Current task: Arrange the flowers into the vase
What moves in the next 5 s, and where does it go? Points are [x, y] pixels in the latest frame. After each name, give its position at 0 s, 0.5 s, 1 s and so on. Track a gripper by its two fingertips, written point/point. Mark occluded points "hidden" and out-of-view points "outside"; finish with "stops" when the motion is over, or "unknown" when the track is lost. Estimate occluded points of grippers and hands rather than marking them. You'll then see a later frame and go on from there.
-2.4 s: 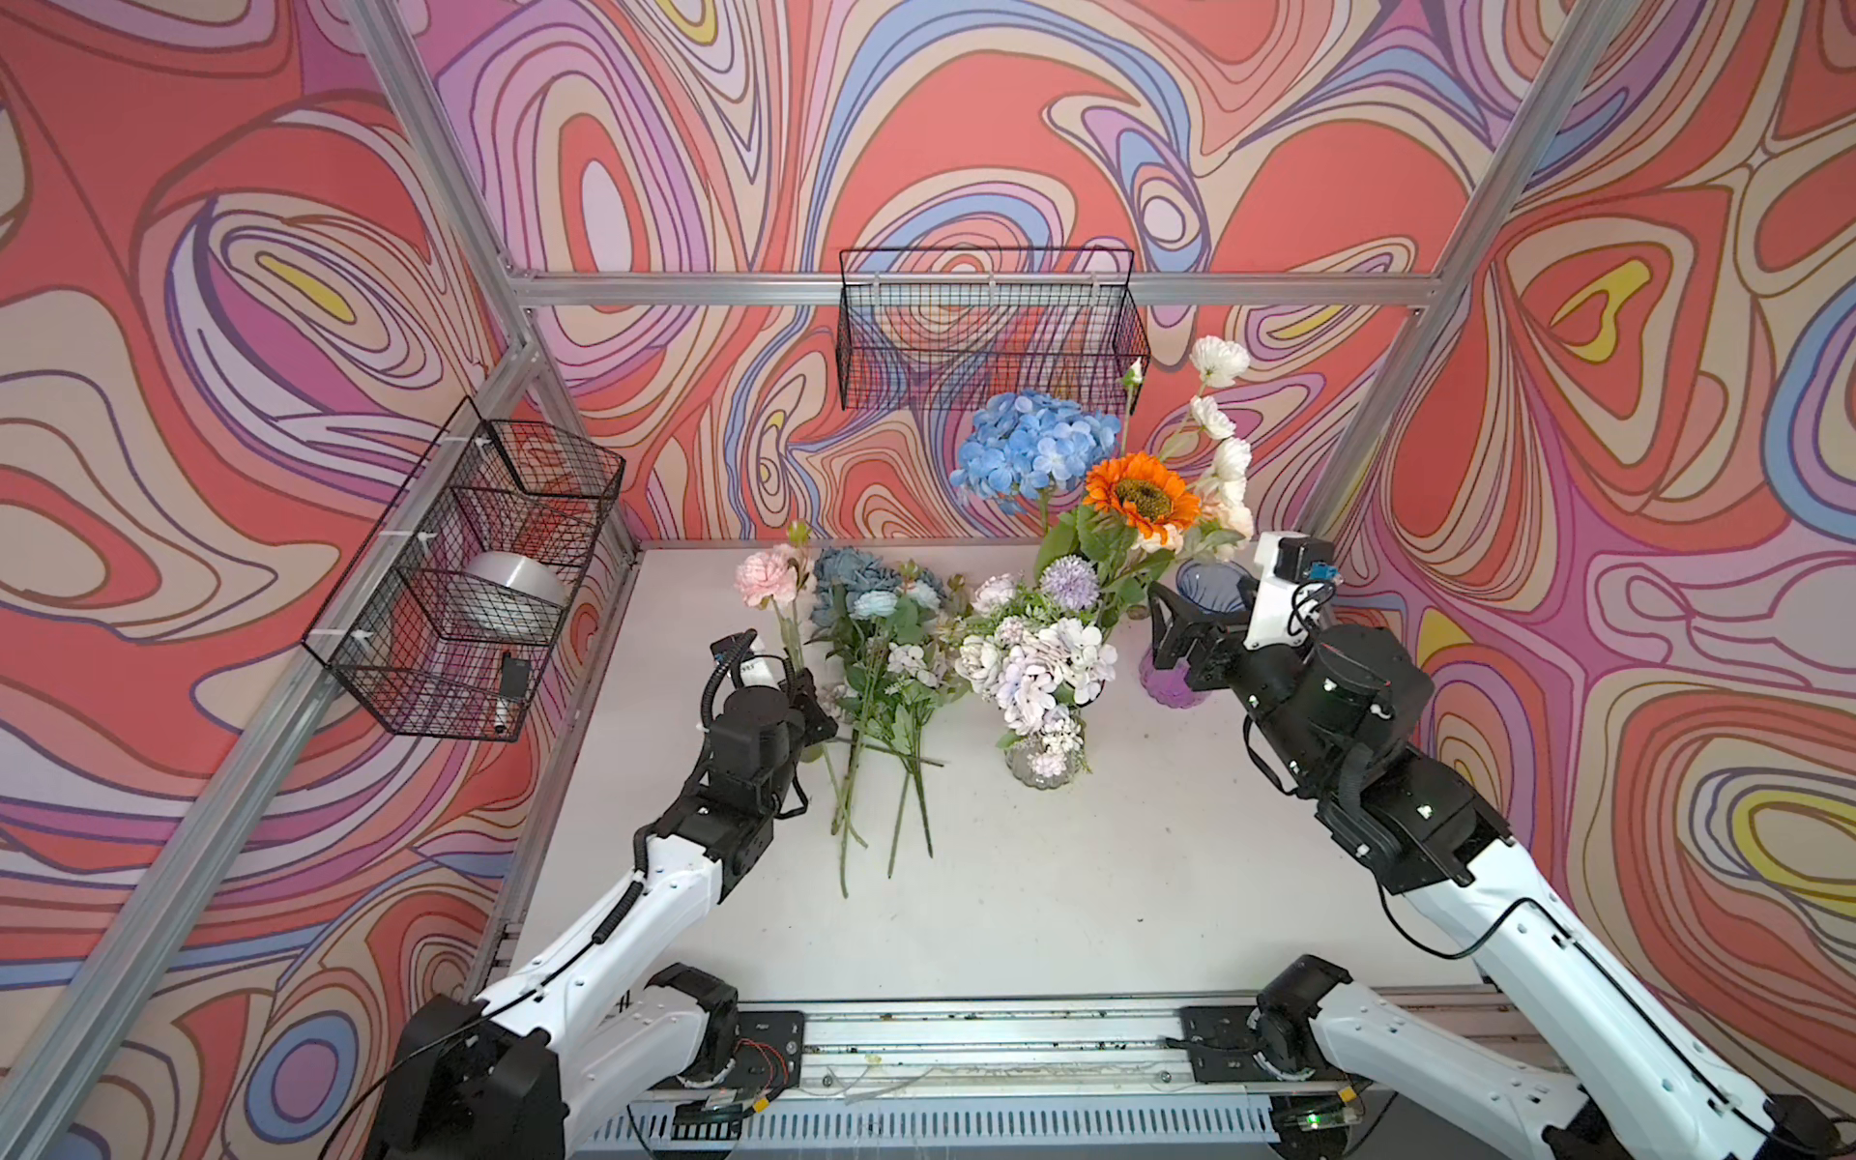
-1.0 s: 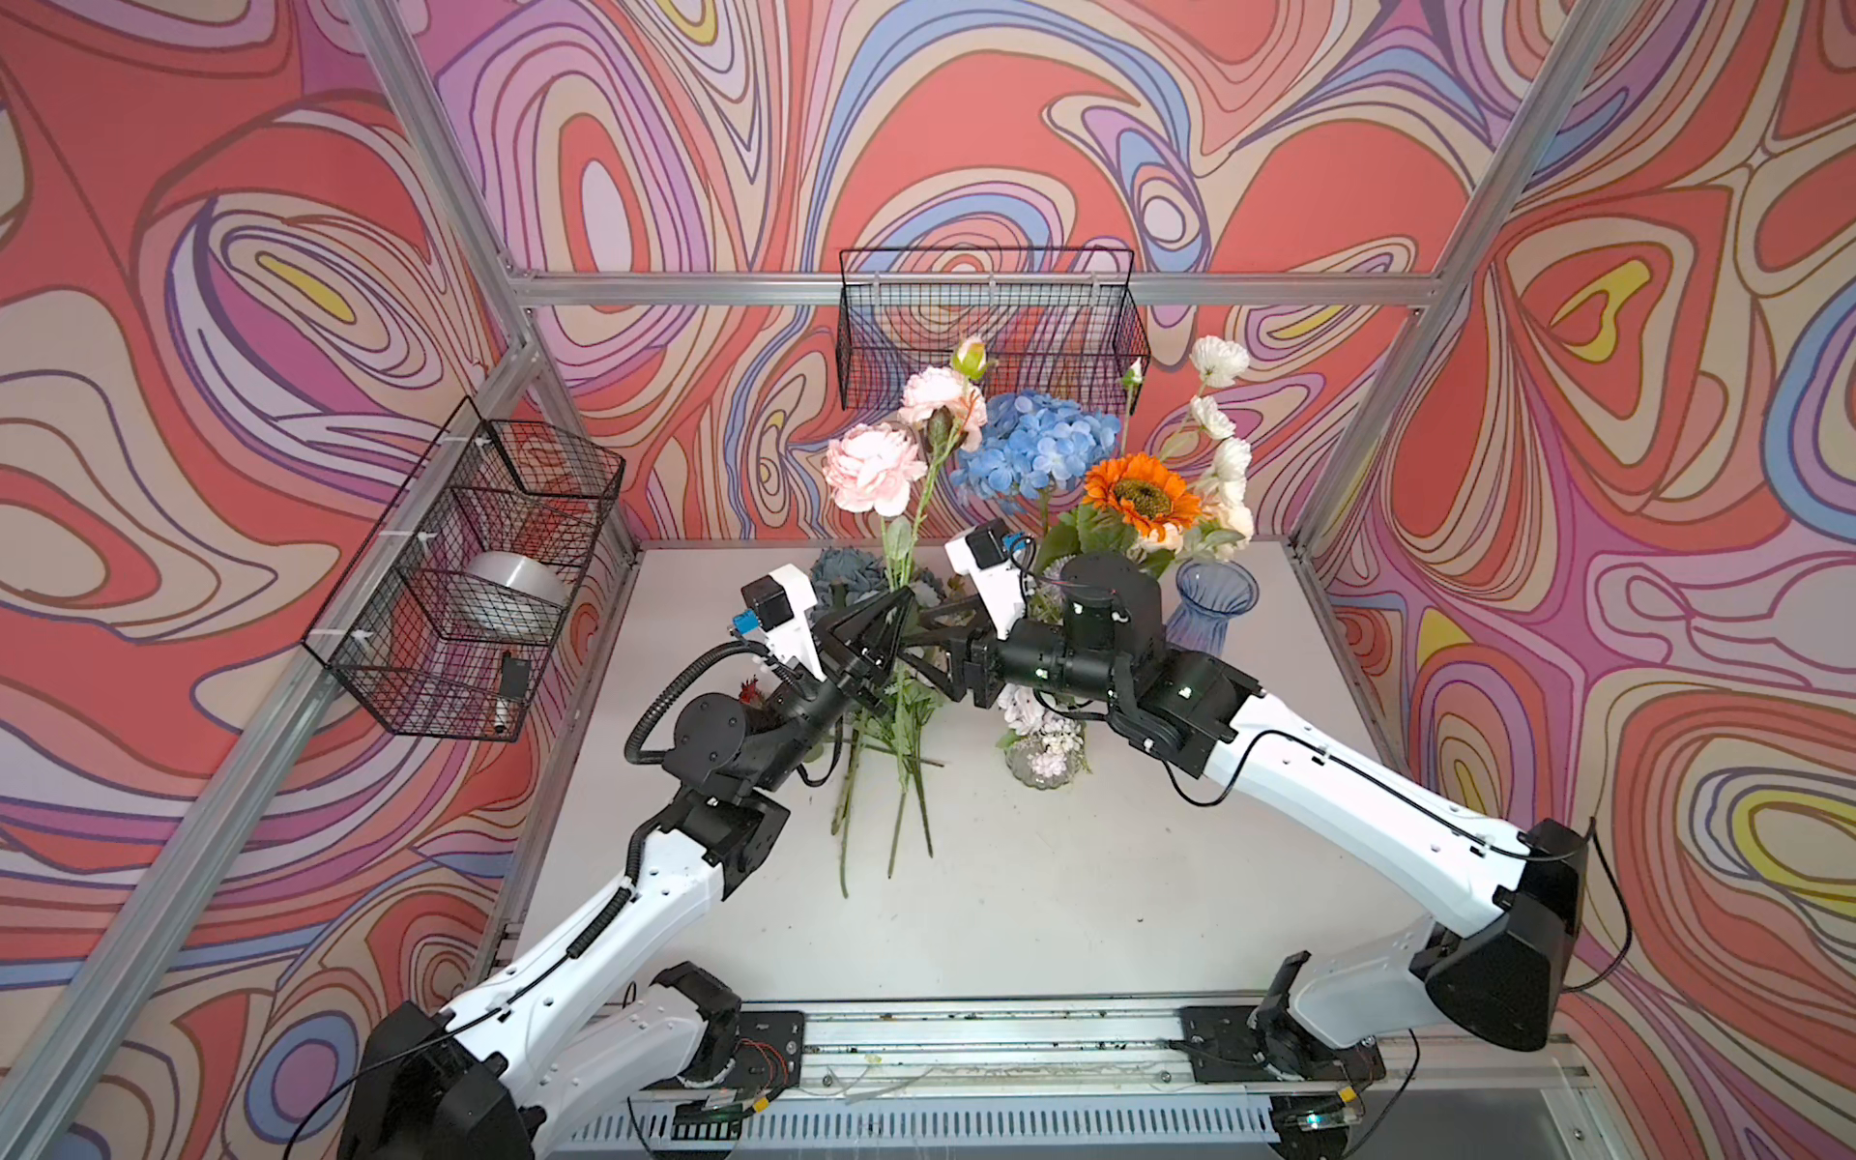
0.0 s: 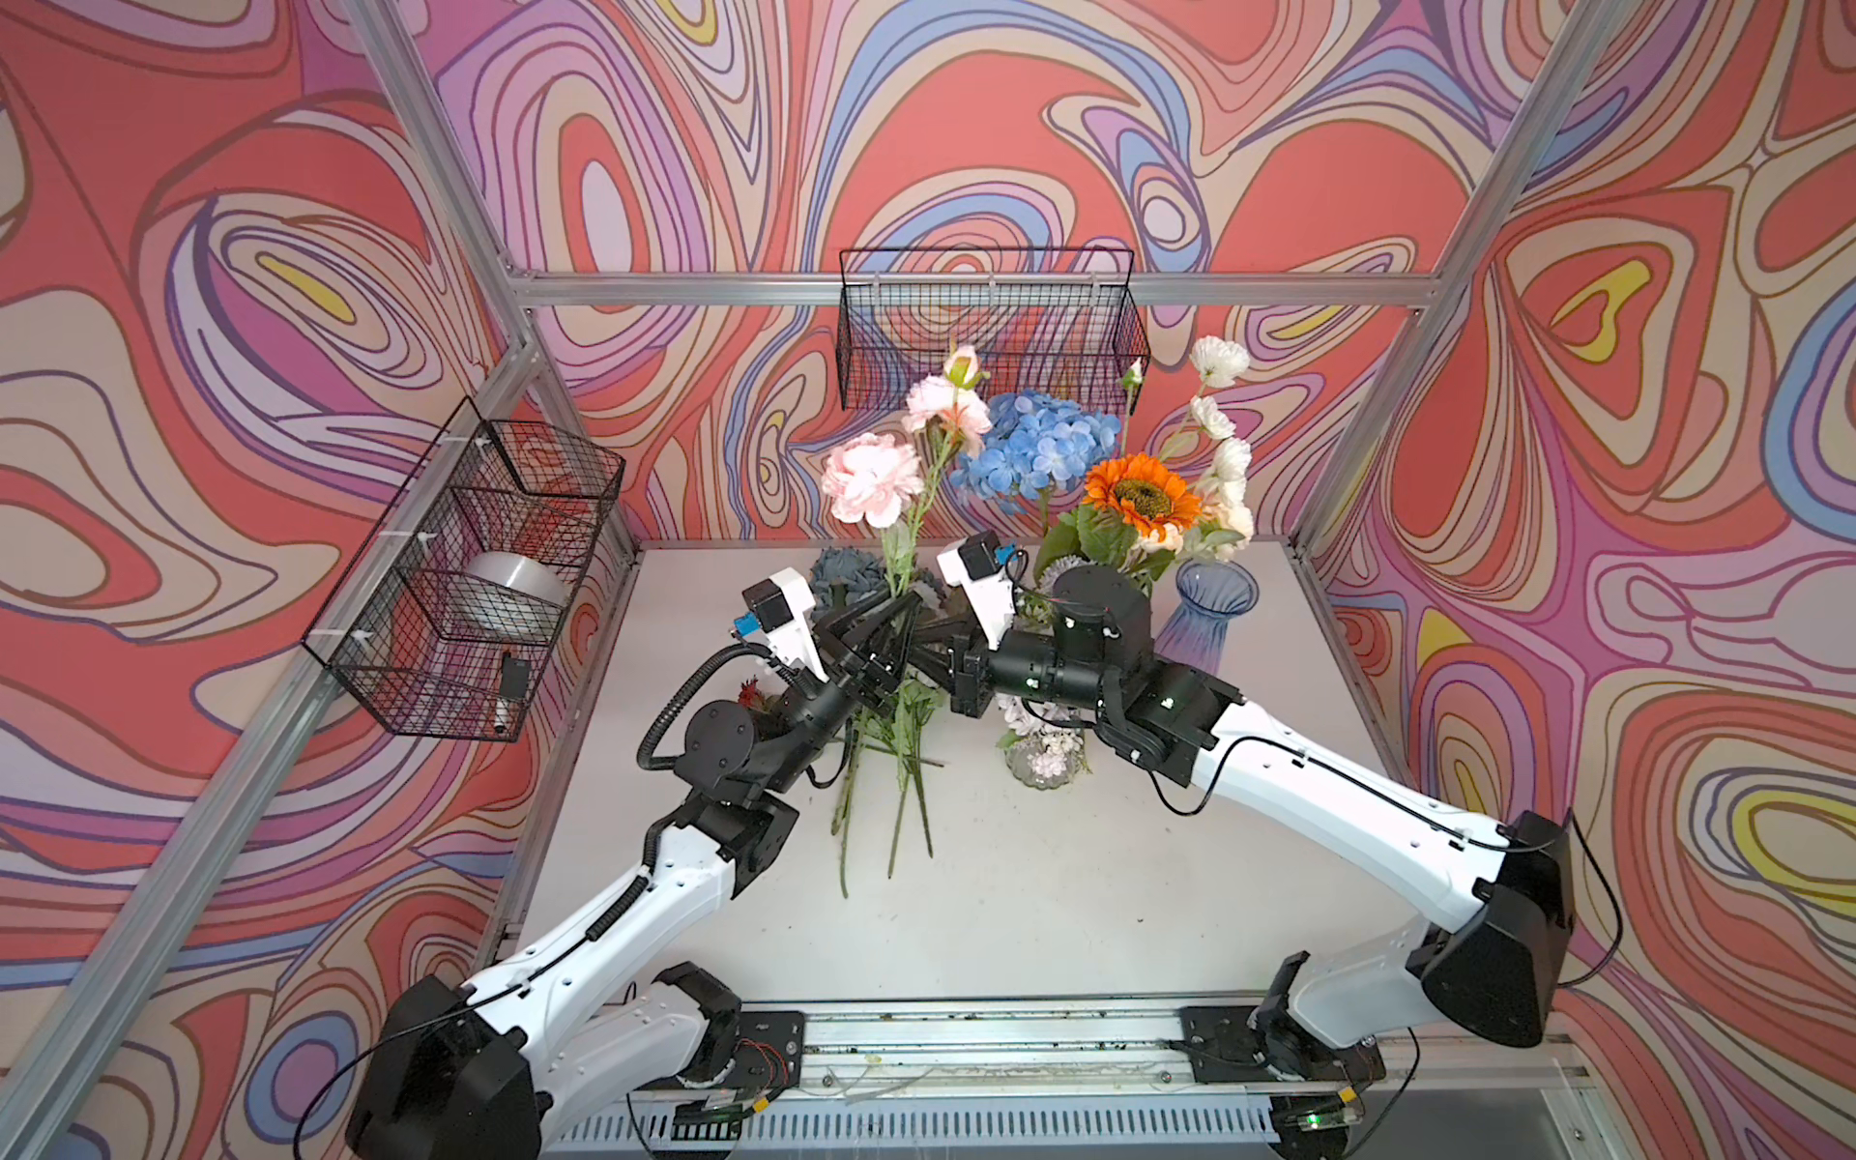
pink peony stem: [905, 481] [905, 485] [905, 488] [946, 482] [1049, 462] [1146, 469] [1219, 499] [1255, 490] [1263, 489] [1224, 521] [1180, 557]
robot's left gripper: [906, 589]/[920, 598] [911, 592]/[913, 593] [915, 594]/[918, 596] [915, 592]/[927, 600] [860, 628]/[917, 641] [867, 674]/[926, 678] [886, 675]/[943, 675] [904, 664]/[958, 668] stops
robot's right gripper: [893, 643]/[895, 641] [904, 643]/[906, 641] [903, 644]/[914, 633] [909, 633]/[912, 630] [976, 607]/[979, 604] [1089, 633]/[1093, 631] [1179, 638]/[1185, 637] [1171, 579]/[1177, 578] [1140, 599]/[1145, 598] [1121, 624]/[1125, 623] [1092, 662]/[1096, 661]

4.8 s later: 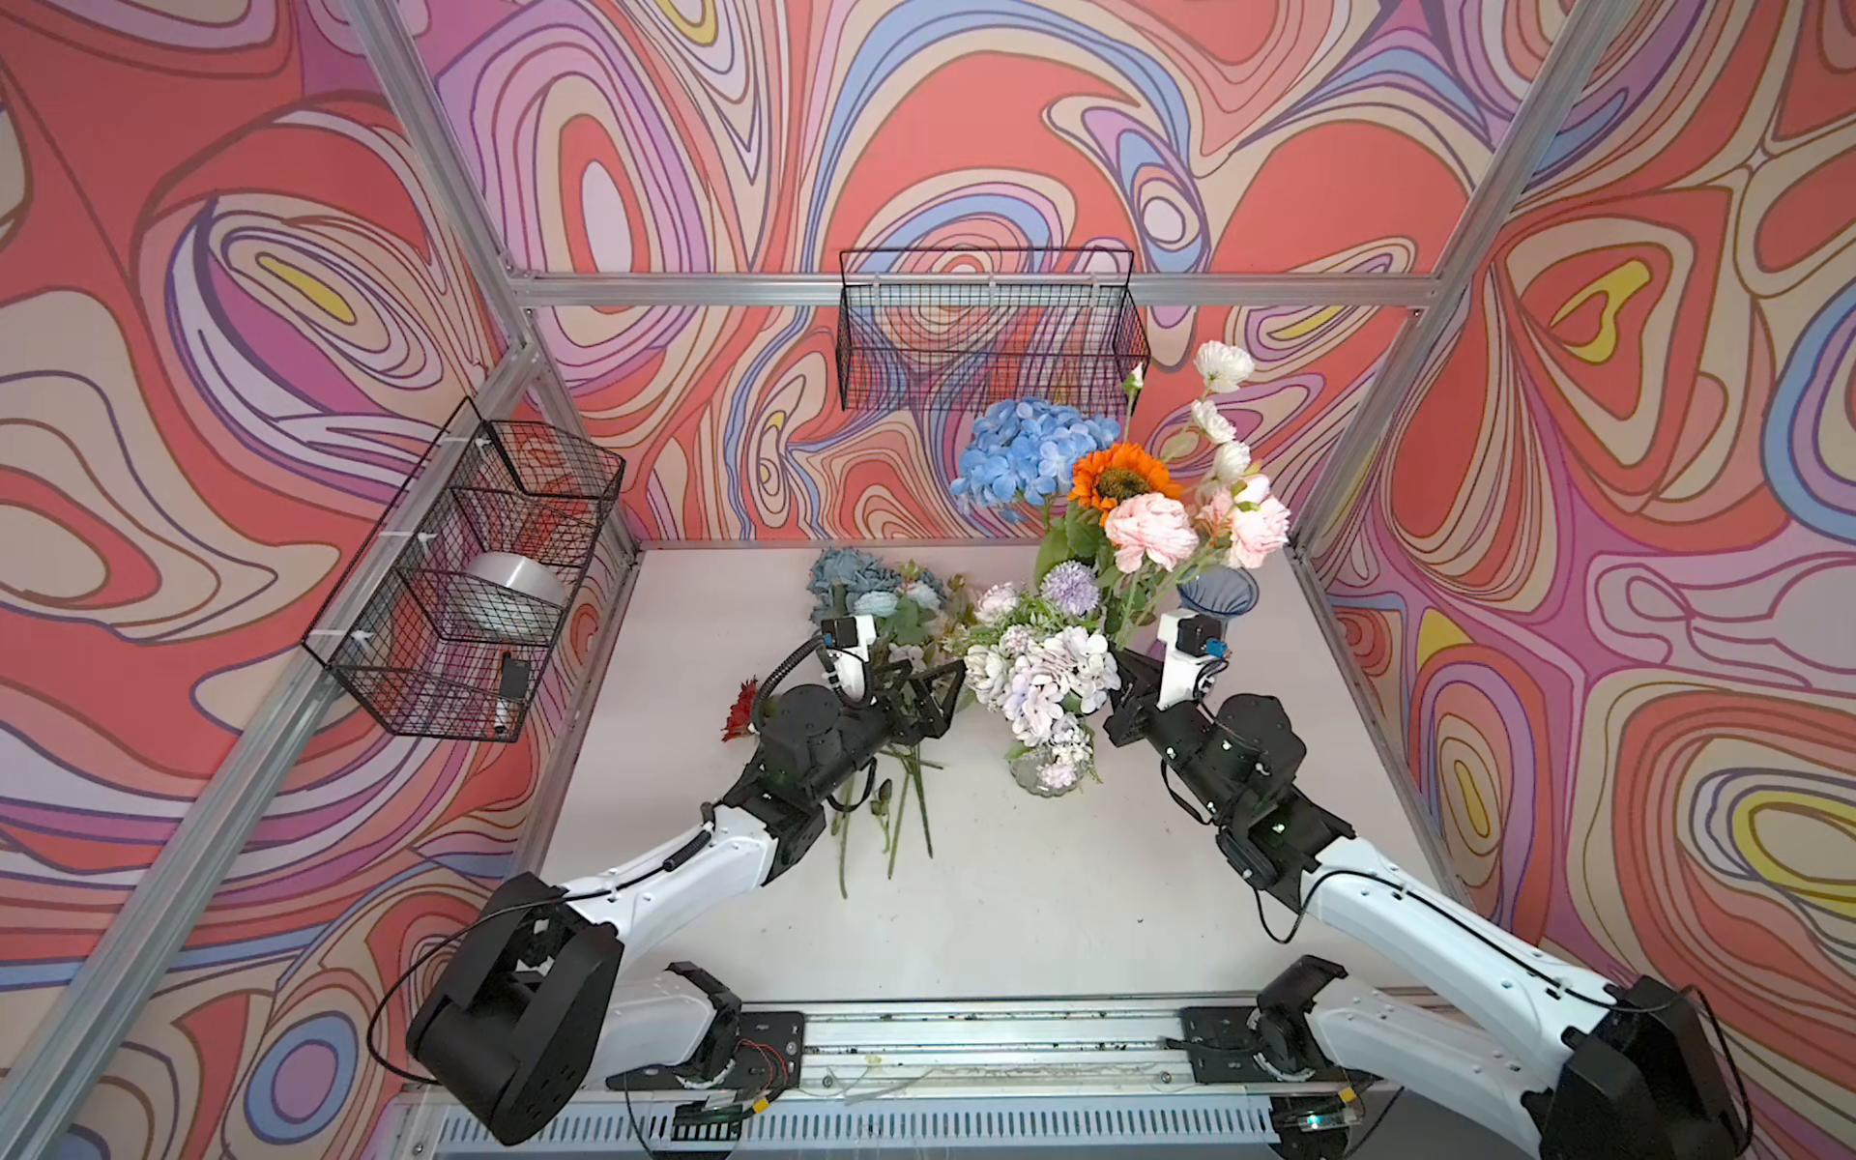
pink peony stem: [1183, 542] [1172, 586] [1167, 629] [1172, 637] [1163, 631] [1146, 620] [1134, 606] stops
light blue peony stem: [882, 647] [882, 647] [882, 647] [882, 647] [882, 647] [882, 647] [881, 646] [867, 632] [836, 596] [804, 530] [900, 443]
robot's left gripper: [912, 664]/[963, 666] [915, 657]/[966, 660] [913, 653]/[964, 656] [857, 634]/[903, 620] [794, 672]/[842, 648] [809, 776]/[854, 763] [829, 771]/[861, 764] [861, 750]/[863, 749] [851, 707]/[854, 707] [836, 663]/[839, 662] [925, 640]/[928, 642]
robot's right gripper: [1100, 648]/[1104, 647] [1091, 670]/[1106, 665] [1102, 677]/[1159, 663] [1099, 723]/[1164, 714] [1068, 762]/[1125, 759] [1035, 747]/[1087, 746] [1028, 731]/[1082, 729] [1064, 727]/[1123, 725] [1087, 706]/[1149, 705] [1129, 666]/[1202, 664] [1087, 600]/[1131, 577]

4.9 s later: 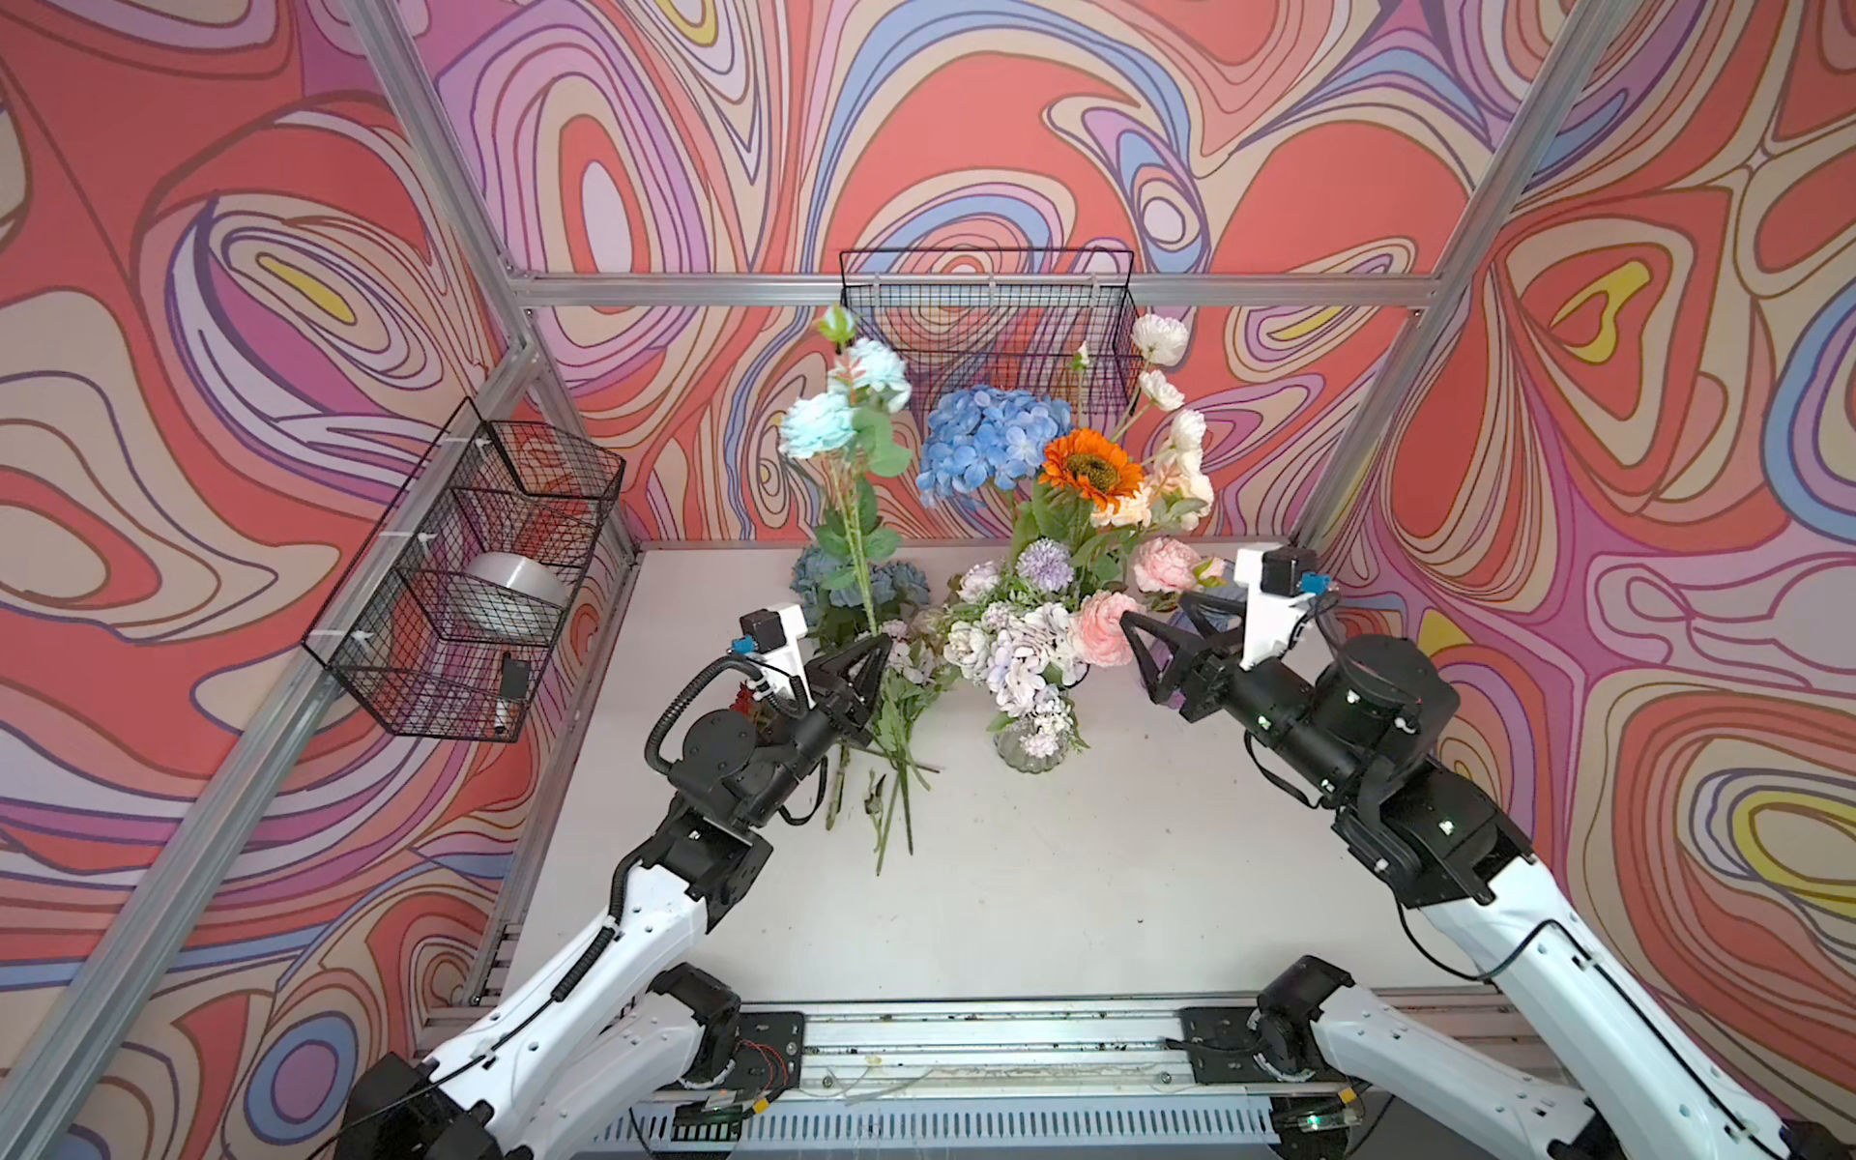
light blue peony stem: [847, 449] [1047, 426] [1085, 444] [1189, 481] [1232, 476] [1311, 487] [1237, 531] [1146, 577] [1161, 611] [1181, 648] [1184, 662]
robot's left gripper: [885, 637]/[888, 638] [1002, 644]/[1005, 647] [1027, 659]/[1033, 666] [882, 648]/[955, 666] [851, 677]/[919, 670] [877, 694]/[941, 690] [882, 693]/[944, 690] [884, 691]/[947, 689] [890, 691]/[951, 690] [913, 679]/[973, 679] [926, 679]/[984, 679]
robot's right gripper: [1123, 615]/[1178, 597] [1000, 638]/[1029, 602] [1003, 619]/[1005, 616] [1091, 640]/[1094, 638] [1133, 600]/[1137, 598] [1138, 564]/[1142, 562] [1103, 614]/[1107, 612] [1072, 656]/[1076, 655] [1065, 686]/[1103, 674] [1082, 729]/[1142, 709] [1053, 753]/[1111, 734]

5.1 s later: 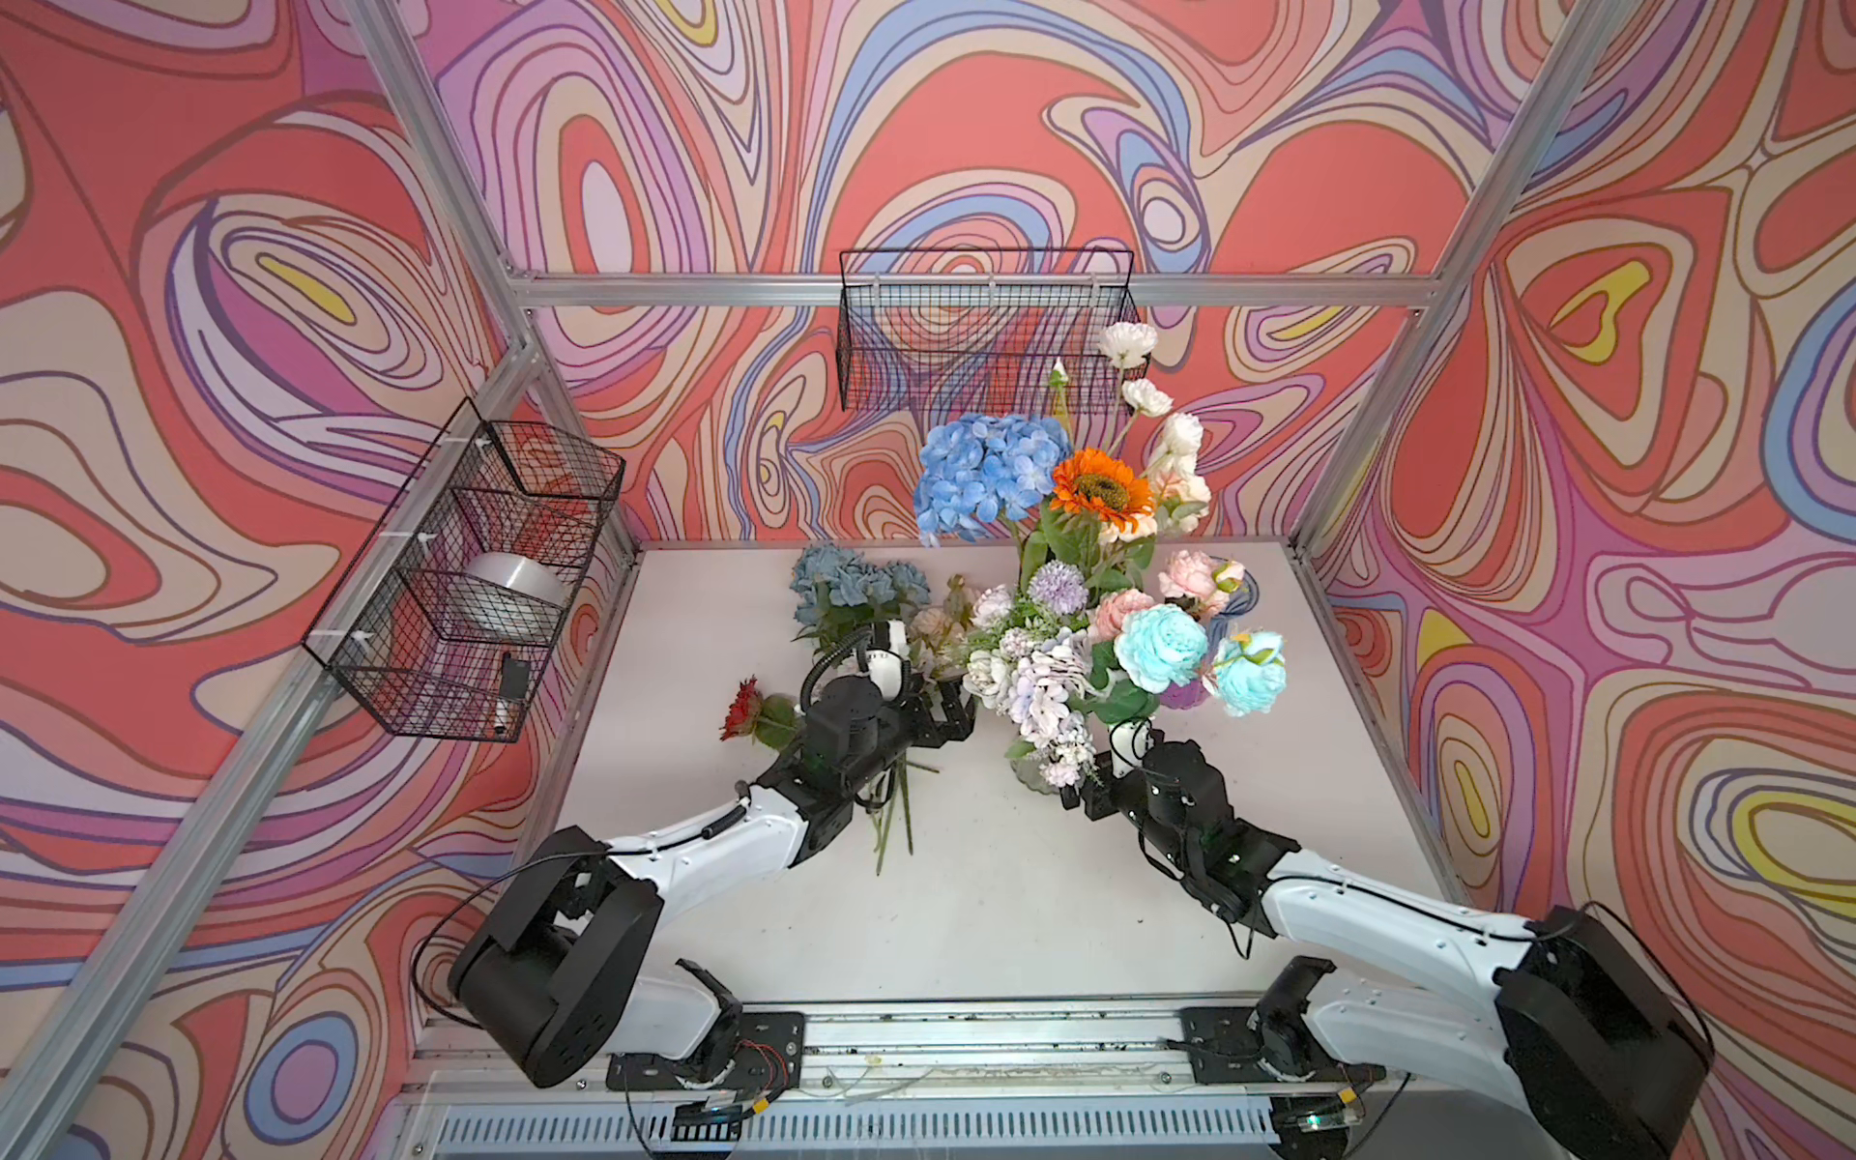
pink peony stem: [1154, 597] [1140, 563] [1135, 508] stops
light blue peony stem: [1183, 664] [1166, 638] [1164, 567] [1163, 548] stops
clear glass vase with bouquet: [1047, 748] [1041, 716] [1041, 661] stops
blue and purple vase: [1198, 632] [1198, 632] [1198, 632] [1198, 632] [1198, 632] [1198, 632] [1193, 632] [1176, 683] [1113, 724] [1059, 742] [1005, 759]
robot's left gripper: [924, 676]/[981, 676] [879, 680]/[939, 676] [805, 709]/[870, 694] [762, 726]/[820, 693] [805, 697]/[857, 671] [808, 688]/[860, 665] [806, 685]/[858, 662] [805, 693]/[857, 670] [806, 697]/[858, 673] [799, 722]/[852, 697] [798, 780]/[841, 741]
robot's right gripper: [1049, 746]/[1107, 728] [1035, 706]/[1091, 693] [1028, 641]/[1083, 635] [1049, 666]/[1115, 662] [1153, 670]/[1229, 679] [1161, 617]/[1233, 625] [1170, 607]/[1218, 613] [1169, 659]/[1218, 664] [1035, 743]/[1080, 724] [975, 754]/[1019, 728] [967, 780]/[1028, 741]

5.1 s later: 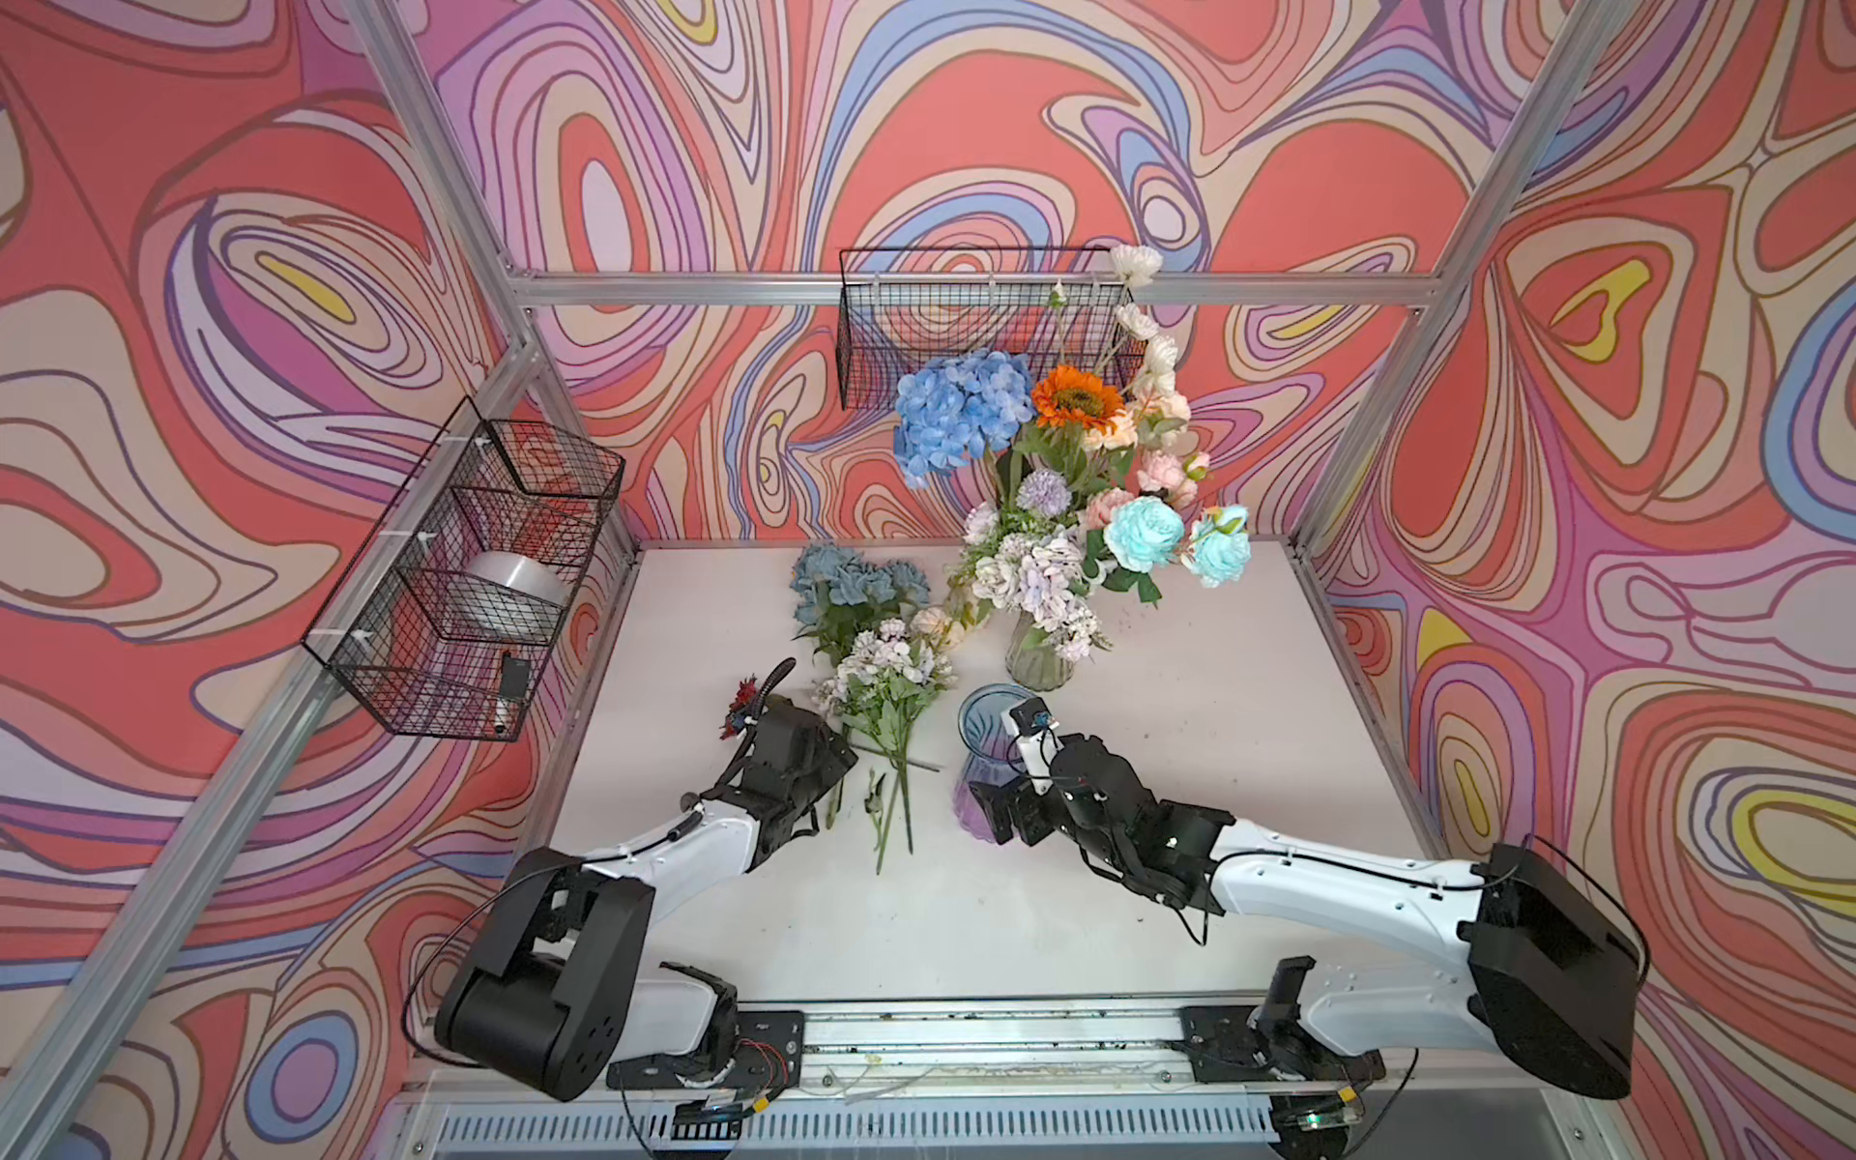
red gerbera flower: [771, 719] [777, 716] [782, 713] [788, 709] [781, 695] [750, 659] [862, 616] [973, 574] [1061, 630] [1023, 663] [1019, 676]
robot's left gripper: [803, 778]/[842, 739] [826, 733]/[842, 710] [818, 743]/[832, 720] [826, 752]/[838, 730] [833, 735]/[835, 732] [790, 693]/[792, 690] [859, 581]/[862, 580] [1002, 595]/[1006, 597] [1044, 706]/[1048, 709] [996, 693]/[1058, 734] [954, 689]/[1012, 725]
robot's right gripper: [971, 786]/[1033, 747] [1010, 791]/[1075, 755] [1025, 784]/[1093, 749] [1025, 784]/[1093, 749] [1035, 782]/[1105, 748] [1046, 787]/[1119, 762] [1080, 751]/[1155, 753] [1091, 724]/[1164, 734] [1088, 726]/[1160, 732] [1093, 718]/[1166, 717] [1087, 705]/[1158, 696]

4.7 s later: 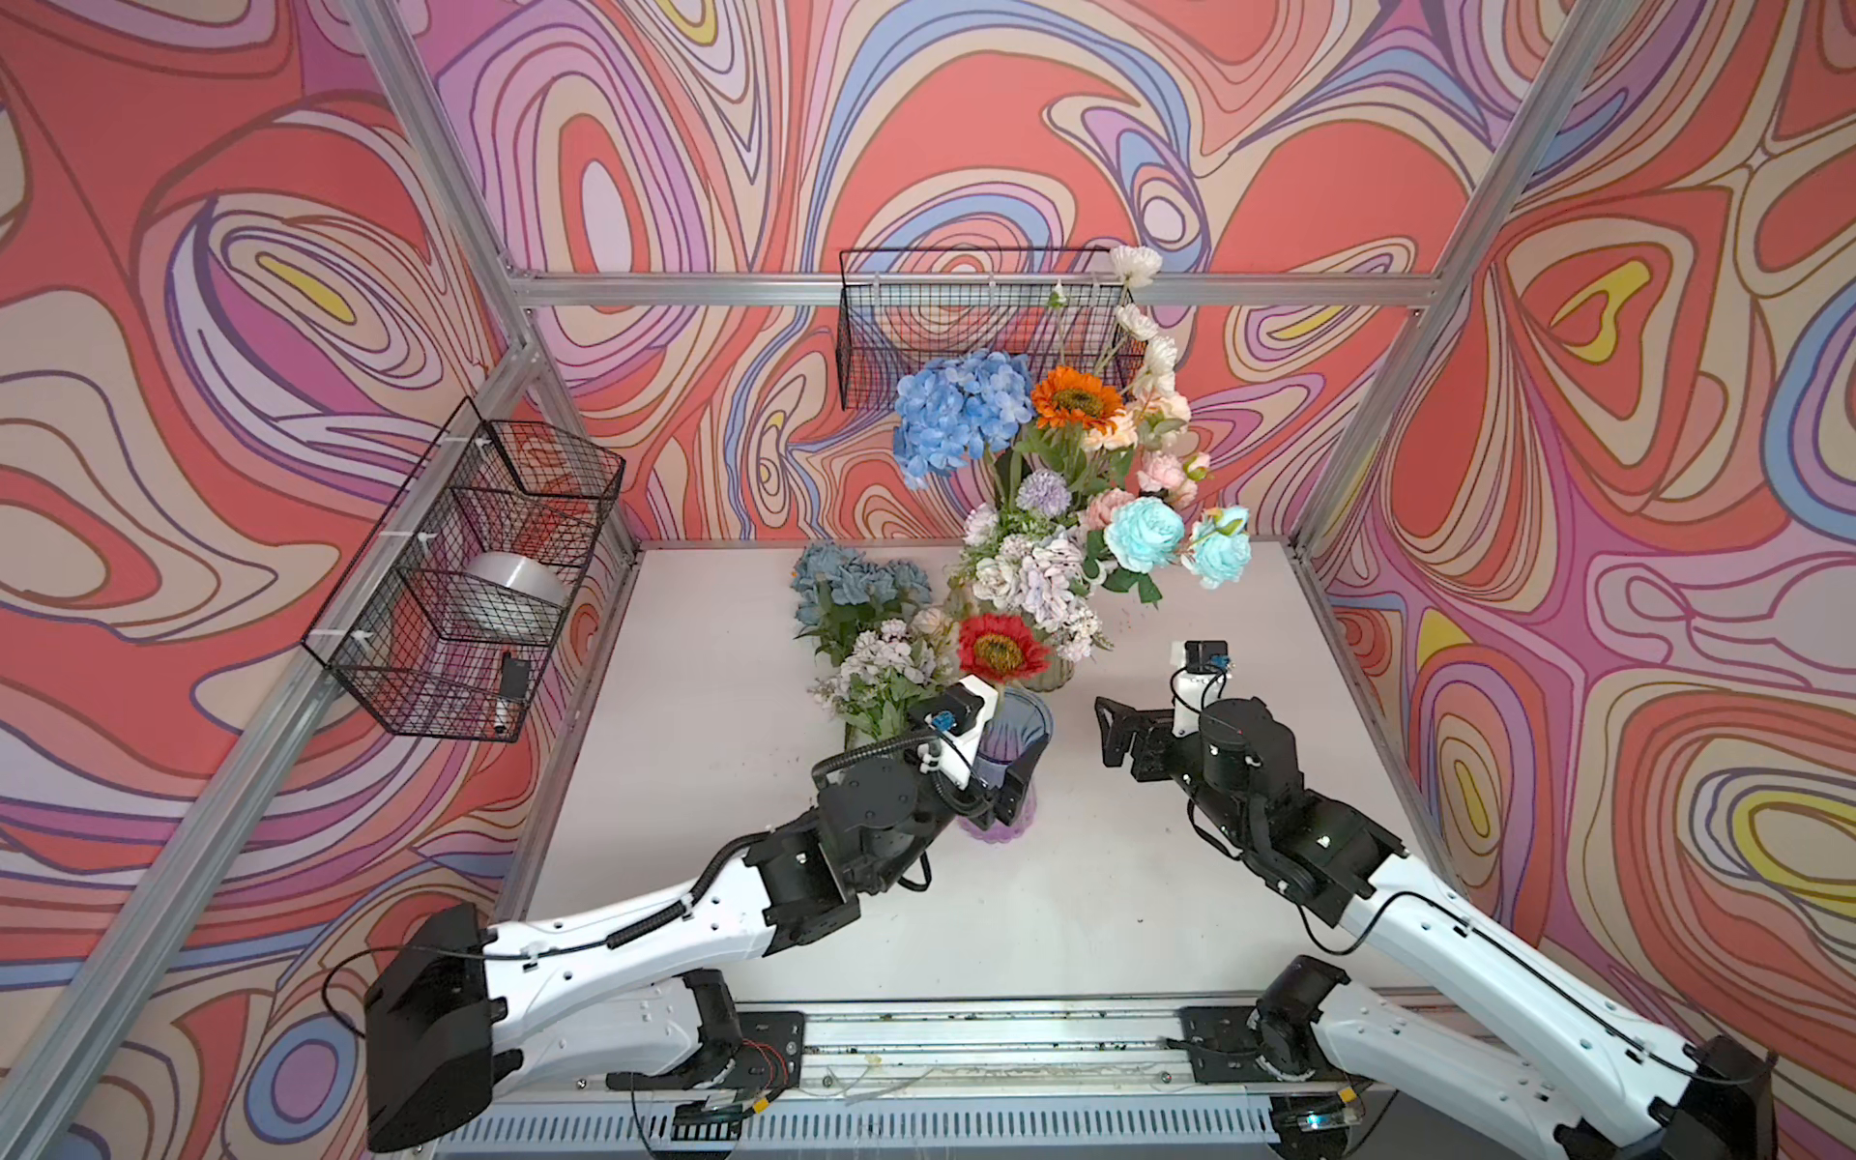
white blossom sprig: [890, 690] [890, 690] [890, 690] [890, 690] [890, 690] [890, 690] [889, 689] [885, 687] [886, 657] [877, 639] [824, 671]
robot's left gripper: [980, 690]/[1046, 736] [923, 684]/[980, 711] [820, 679]/[857, 673] [808, 728]/[836, 717] [888, 760]/[909, 754] [901, 750]/[921, 747] [891, 756]/[909, 754] [896, 754]/[910, 753] [897, 751]/[899, 750] [878, 696]/[881, 695] [811, 731]/[813, 731]
robot's right gripper: [1098, 701]/[1172, 698] [1083, 703]/[1154, 691] [1082, 664]/[1157, 650] [1070, 657]/[1146, 642] [1085, 648]/[1163, 637] [1098, 648]/[1178, 639] [1098, 648]/[1179, 639] [1108, 643]/[1190, 635] [1113, 641]/[1195, 633] [1118, 626]/[1201, 616] [1096, 625]/[1174, 609]

